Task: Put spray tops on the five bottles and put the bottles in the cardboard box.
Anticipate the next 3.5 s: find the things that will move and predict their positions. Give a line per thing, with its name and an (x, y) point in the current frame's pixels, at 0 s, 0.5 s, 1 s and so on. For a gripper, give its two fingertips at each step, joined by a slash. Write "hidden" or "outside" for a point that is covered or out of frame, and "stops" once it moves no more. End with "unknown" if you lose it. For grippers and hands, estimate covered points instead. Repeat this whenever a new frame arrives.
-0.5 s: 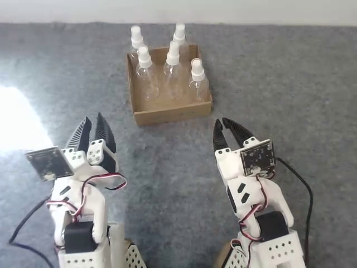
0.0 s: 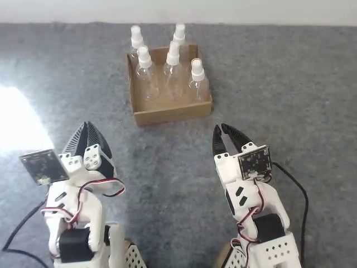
left gripper: (85, 122)/(88, 121) (89, 122)/(92, 122) (93, 122)/(97, 122) (104, 141)/(107, 141) (108, 165)/(111, 165) (105, 177)/(108, 177) stops
right gripper: (216, 125)/(222, 123) (219, 139)/(225, 138) (223, 153)/(228, 153) (225, 168)/(230, 168) (228, 182)/(232, 181) (229, 186)/(233, 185) stops

